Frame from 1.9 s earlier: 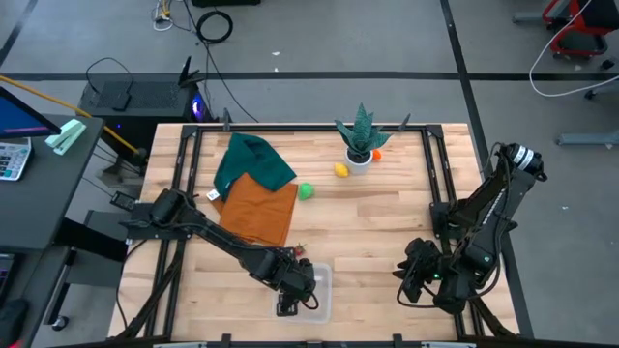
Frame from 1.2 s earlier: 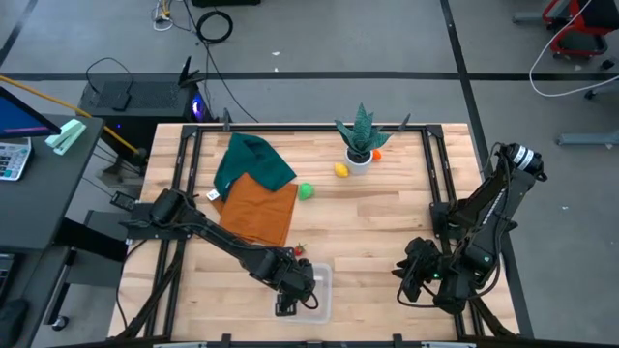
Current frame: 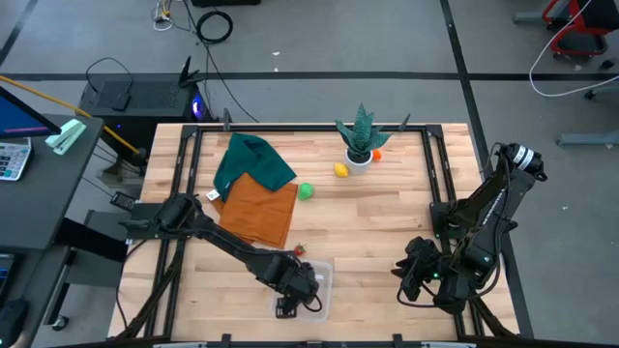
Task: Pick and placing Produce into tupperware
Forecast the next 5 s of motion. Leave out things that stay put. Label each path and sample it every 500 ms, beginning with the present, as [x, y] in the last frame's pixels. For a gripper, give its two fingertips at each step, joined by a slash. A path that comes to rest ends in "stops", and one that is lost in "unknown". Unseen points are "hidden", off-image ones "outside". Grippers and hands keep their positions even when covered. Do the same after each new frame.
robot's left gripper: [293, 280]/[293, 300] [315, 256]/[319, 276] [307, 225]/[320, 238] [290, 218]/[307, 227] [292, 219]/[309, 225] [286, 235]/[303, 240] [295, 241]/[313, 244] [292, 244]/[309, 247] [291, 250]/[308, 254] [294, 251]/[305, 254] [297, 251]/[303, 253]

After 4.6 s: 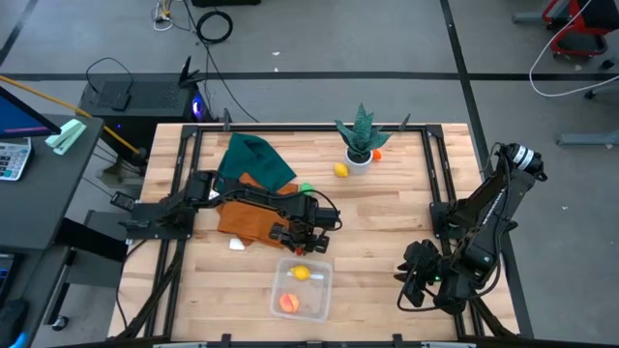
red strawberry: [299, 250] [300, 249] [301, 248] [302, 245] [303, 245] [307, 241] [312, 238] [320, 248] [312, 278] hidden hidden
robot's left gripper: [295, 251]/[305, 254] [297, 251]/[303, 253] [299, 251]/[302, 252] [295, 246]/[308, 250] [298, 240]/[312, 246] [300, 239]/[310, 243] [309, 235]/[318, 239] [320, 242]/[329, 248] [309, 275]/[318, 281] [302, 289]/[312, 293] [300, 291]/[310, 294]

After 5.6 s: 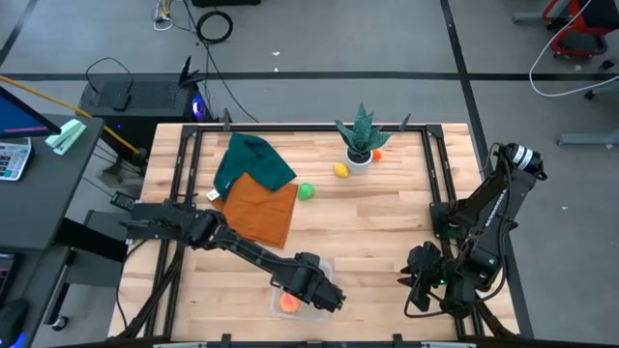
robot's left gripper: [301, 286]/[311, 290] [304, 288]/[314, 292] [303, 291]/[313, 295] [304, 292]/[316, 296] [305, 281]/[316, 285] [308, 250]/[319, 255] [299, 237]/[306, 241] [323, 221]/[323, 221] [356, 237]/[356, 237] [396, 264]/[396, 264] [393, 253]/[393, 254]
robot's right gripper: [398, 280]/[400, 274] [398, 280]/[400, 274] [397, 279]/[399, 273] [397, 280]/[399, 273] [397, 280]/[399, 273] [397, 279]/[399, 273] [401, 265]/[404, 259] [407, 225]/[411, 221] [403, 215]/[408, 211] stops

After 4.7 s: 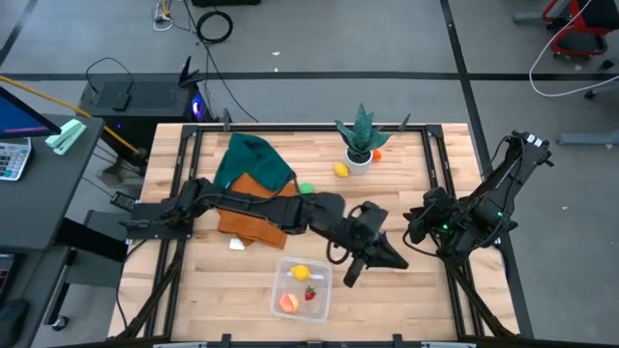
robot's left gripper: [406, 267]/[406, 267] [366, 223]/[366, 224] [310, 182]/[310, 182] [297, 161]/[297, 161] [300, 163]/[300, 163] [302, 175]/[302, 176] [299, 175]/[309, 179] [300, 182]/[313, 189] [298, 181]/[312, 189] [300, 179]/[316, 191] [298, 183]/[314, 194]
robot's right gripper: [403, 214]/[408, 211] [404, 218]/[408, 214] [400, 216]/[405, 213] [394, 206]/[399, 203] [392, 204]/[397, 201] [392, 205]/[397, 202] [392, 205]/[397, 202] stops

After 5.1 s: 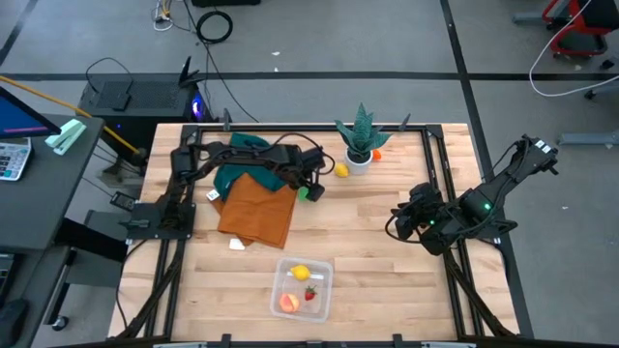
green lime: [305, 191] [305, 191] [304, 191] [304, 191] [308, 196] [312, 201] [314, 227] [310, 263] hidden hidden hidden
robot's left gripper: [298, 184]/[314, 195] [300, 183]/[315, 195] [302, 184]/[313, 194] [303, 185]/[312, 193] [302, 185]/[312, 192] [310, 183]/[319, 192] [313, 219]/[323, 229] [306, 254]/[318, 264] [299, 271]/[311, 282] [296, 277]/[309, 285] [294, 279]/[307, 287]
robot's right gripper: [391, 210]/[396, 206] [391, 210]/[396, 206] [391, 210]/[396, 206] [391, 210]/[396, 206] [391, 210]/[396, 206] [392, 209]/[396, 206] [394, 213]/[398, 209] [398, 226]/[402, 221] [402, 248]/[404, 243] [399, 283]/[401, 278] [401, 293]/[403, 287]

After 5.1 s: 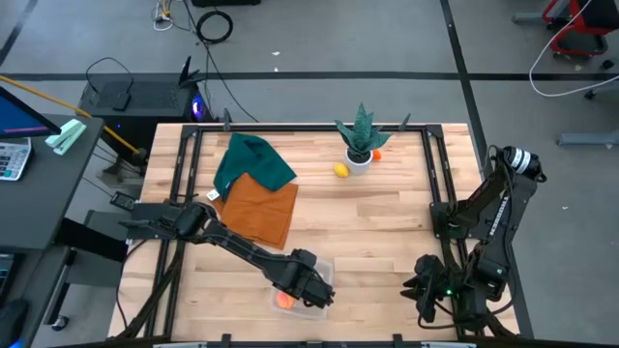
robot's left gripper: [293, 279]/[307, 287] [299, 278]/[315, 289] [309, 272]/[325, 285] [311, 241]/[328, 256] [293, 227]/[307, 239] [321, 223]/[327, 230] [347, 223]/[348, 223] [324, 188]/[324, 188] [301, 164]/[302, 165] [299, 162]/[299, 163] [296, 159]/[296, 160]
robot's right gripper: [401, 293]/[403, 287] [401, 293]/[403, 287] [401, 293]/[403, 287] [405, 297]/[407, 291] [392, 268]/[395, 263] [385, 221]/[389, 217] [401, 192]/[404, 188] [406, 188]/[409, 184] [406, 187]/[410, 183] [397, 174]/[402, 173] [392, 158]/[397, 159]

